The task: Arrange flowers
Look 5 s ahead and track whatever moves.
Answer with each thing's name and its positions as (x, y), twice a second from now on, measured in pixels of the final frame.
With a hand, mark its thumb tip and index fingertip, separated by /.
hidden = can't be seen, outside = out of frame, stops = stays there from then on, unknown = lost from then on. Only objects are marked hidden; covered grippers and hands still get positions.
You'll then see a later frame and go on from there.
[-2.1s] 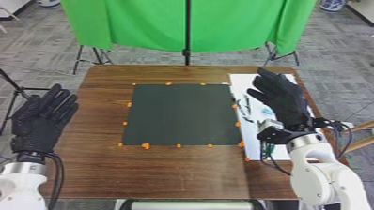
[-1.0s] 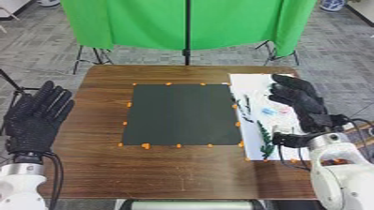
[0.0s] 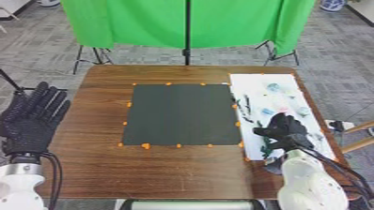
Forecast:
green fern sprig: (266, 140) (264, 141) (262, 141) (260, 139) (239, 128) (186, 114) (160, 127) (152, 129) stops
left black-gloved robot hand: (20, 93)/(44, 83) (17, 96)/(41, 84) (13, 98)/(37, 86) (4, 102)/(28, 88) (0, 106)/(17, 90) (3, 113)/(25, 98) (20, 118)/(41, 106) (24, 114)/(46, 102) (25, 107)/(47, 94) (22, 103)/(44, 91) (17, 104)/(40, 91)
right black-gloved robot hand: (254, 130)/(269, 126) (255, 137)/(265, 129) (255, 142)/(261, 131) (253, 137)/(260, 130) (234, 114)/(243, 110) (182, 101)/(188, 96) (156, 114)/(159, 107) (147, 116)/(151, 109) (143, 116)/(148, 109) (144, 117)/(149, 107) (149, 123)/(153, 115)

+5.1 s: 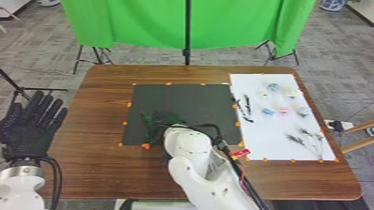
branching sprig with olive buds: (307, 143) (307, 143) (307, 143) (307, 143) hidden hidden (307, 143) (308, 131) (272, 122) (226, 114) (192, 114)
left black-gloved robot hand: (16, 104)/(39, 92) (24, 105)/(46, 93) (26, 105)/(48, 93) (20, 111)/(42, 99) (20, 111)/(43, 99) (22, 111)/(44, 99) (24, 111)/(46, 99) (28, 110)/(50, 98) (41, 106)/(62, 96) (56, 102)/(76, 93) (68, 100)/(88, 91)
right black-gloved robot hand: (151, 125)/(154, 117) (147, 129)/(151, 122) (143, 132)/(147, 125) (189, 106)/(200, 96) (275, 108)/(279, 102) (298, 126)/(303, 121) (304, 139)/(310, 135) (306, 128)/(311, 125) (271, 119)/(276, 115) (226, 110)/(231, 107) (192, 111)/(198, 107)

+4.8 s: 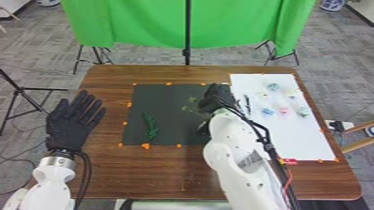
branching sprig with olive buds: (198, 109) (183, 121) (175, 128) stops
dark green forked sprig: (244, 108) (244, 108) (244, 108) (244, 108) (244, 108) (244, 108) (244, 108) (244, 108) (243, 113) (218, 116) (208, 122)
left black-gloved robot hand: (64, 100)/(84, 91) (74, 100)/(93, 92) (79, 99)/(98, 91) (77, 99)/(96, 92) (72, 101)/(91, 93) (65, 103)/(85, 94) (66, 103)/(85, 94) (67, 104)/(87, 95) (63, 107)/(83, 98) stops
right black-gloved robot hand: (199, 105)/(204, 101) (182, 119)/(188, 116) (172, 126)/(178, 122) (168, 125)/(178, 119) (190, 115)/(201, 108) (229, 100)/(241, 92) (236, 107)/(245, 100) (237, 105)/(244, 100) (241, 117)/(245, 111) (216, 117)/(220, 111) (210, 122)/(214, 117)

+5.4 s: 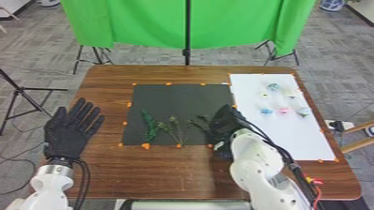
dark green forked sprig: (203, 127) (212, 129) (219, 130) (208, 126) (204, 124) (204, 125) (205, 126) stops
right black-gloved robot hand: (210, 127)/(213, 122) (222, 124)/(227, 119) (232, 125)/(238, 121) (220, 127)/(224, 122) (210, 126)/(214, 121) (206, 128)/(211, 123) (203, 131)/(210, 126) (206, 130)/(216, 121) (236, 103)/(244, 93) (247, 108)/(251, 93) (251, 114)/(254, 101)

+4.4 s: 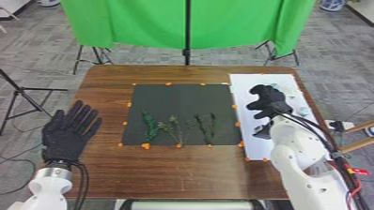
left black-gloved robot hand: (60, 111)/(79, 101) (60, 110)/(79, 101) (59, 110)/(79, 100) (55, 109)/(75, 99) (46, 106)/(66, 96) (36, 104)/(56, 93) (32, 101)/(52, 90) (35, 97)/(55, 86) (38, 97)/(57, 85) (24, 100)/(49, 89) (25, 101)/(50, 91)
right black-gloved robot hand: (247, 107)/(250, 91) (250, 113)/(254, 99) (254, 118)/(257, 107) (238, 122)/(240, 112) (192, 123)/(191, 111) (147, 124)/(142, 111) (121, 124)/(114, 111) (125, 125)/(118, 113) (128, 125)/(121, 113) (137, 115)/(136, 103) (181, 116)/(180, 104)

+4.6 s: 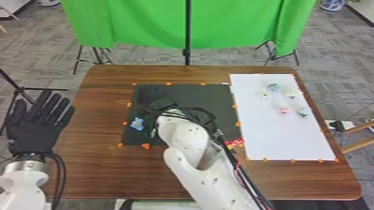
pink flower: (283, 110) hidden hidden hidden hidden hidden (283, 112) (280, 107) (221, 86) hidden hidden
left black-gloved robot hand: (20, 100)/(47, 90) (26, 101)/(51, 91) (31, 103)/(55, 93) (37, 104)/(59, 95) (42, 107)/(63, 98) (46, 110)/(67, 100) (49, 110)/(68, 101) (49, 110)/(69, 101) (49, 112)/(68, 101) (53, 106)/(73, 96) (58, 101)/(78, 90)
right black-gloved robot hand: (139, 113)/(139, 100) (191, 117)/(191, 105) (243, 122)/(242, 110) (277, 123)/(275, 110) (281, 121)/(280, 103) (284, 120)/(284, 99) (280, 124)/(280, 109) (278, 122)/(278, 110) (221, 91)/(223, 83) (187, 98)/(188, 89) (153, 104)/(153, 94)

